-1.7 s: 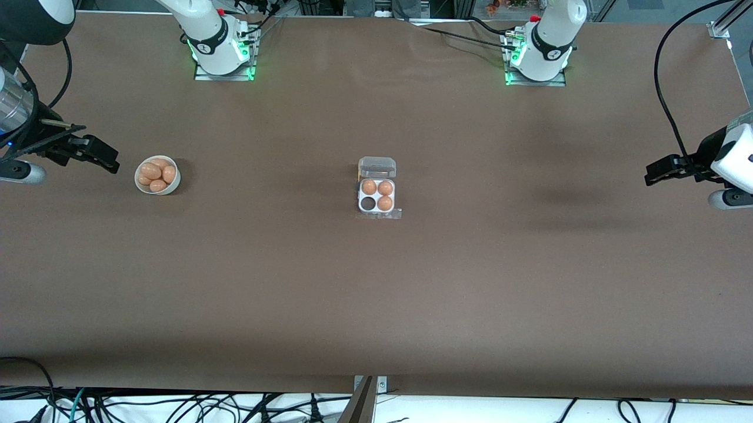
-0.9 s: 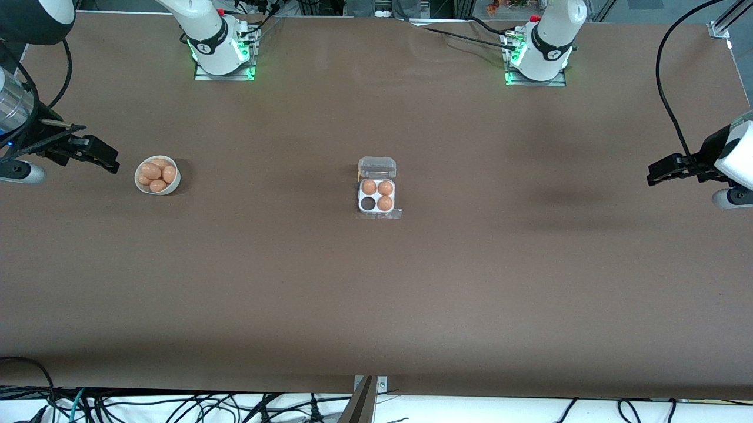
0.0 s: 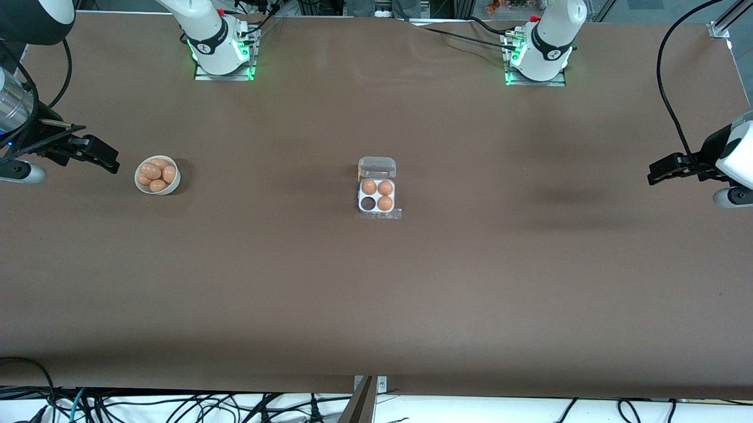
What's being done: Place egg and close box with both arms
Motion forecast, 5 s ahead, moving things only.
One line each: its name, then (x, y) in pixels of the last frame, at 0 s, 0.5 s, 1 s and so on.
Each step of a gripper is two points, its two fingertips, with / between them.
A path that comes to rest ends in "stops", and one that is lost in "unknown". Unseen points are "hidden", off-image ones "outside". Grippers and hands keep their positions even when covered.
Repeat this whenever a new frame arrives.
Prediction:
robot's right gripper: (69, 162)/(114, 169) (69, 162)/(114, 169) (69, 162)/(114, 169) (76, 160)/(121, 166) (98, 168)/(139, 171) (116, 176)/(152, 180) (117, 169)/(150, 170) (129, 169)/(160, 170) (133, 172)/(164, 172) (137, 172)/(164, 173) (141, 173)/(161, 173)

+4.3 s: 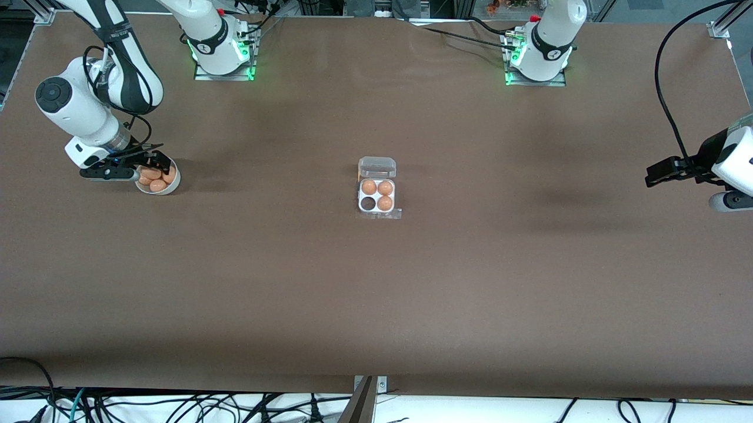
robot's right gripper: (135, 171)/(165, 172) (139, 172)/(163, 173) (141, 173)/(160, 174) (143, 173)/(158, 174) (143, 173)/(158, 174) (137, 173)/(153, 174) (150, 183)/(167, 183) (211, 199)/(228, 201) (295, 200)/(311, 206) (346, 192)/(361, 199) (356, 193)/(370, 199)

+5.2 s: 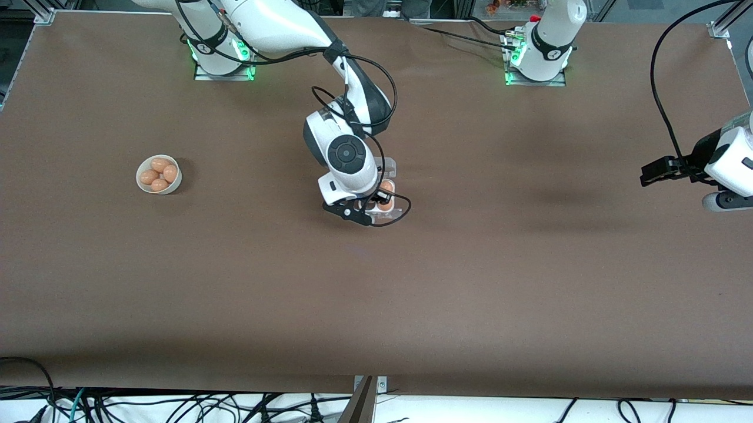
clear plastic egg box lid: (376, 167) (376, 167) (376, 167) (376, 167) (376, 167) (376, 167) (376, 167) (376, 167) (376, 171) (376, 184) (376, 193)
robot's left gripper: (644, 181)/(690, 177) (644, 181)/(689, 177) (598, 180)/(641, 179) (533, 159)/(546, 161) (466, 138)/(467, 138) (429, 135)/(429, 135) (392, 132)/(392, 132) (376, 135)/(376, 135) (377, 148)/(378, 148) (380, 160)/(380, 160) (403, 194)/(413, 192)
robot's right gripper: (360, 194)/(375, 200) (361, 196)/(377, 202) (344, 204)/(373, 215) (287, 217)/(320, 227) (215, 210)/(253, 217) (182, 203)/(221, 208) (138, 173)/(179, 176) (89, 161)/(132, 167) (72, 153)/(116, 159) (67, 152)/(112, 156) (68, 150)/(114, 153)

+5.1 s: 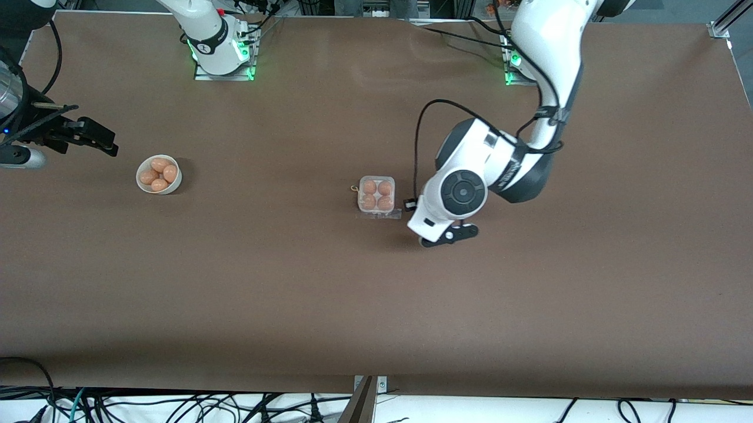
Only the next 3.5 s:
robot's left gripper: (418, 203)/(435, 199) (492, 239)/(530, 230) (558, 254)/(601, 245) (652, 238)/(702, 231) (647, 215)/(695, 210) (665, 192)/(711, 187) (648, 174)/(692, 171) (650, 170)/(695, 166)

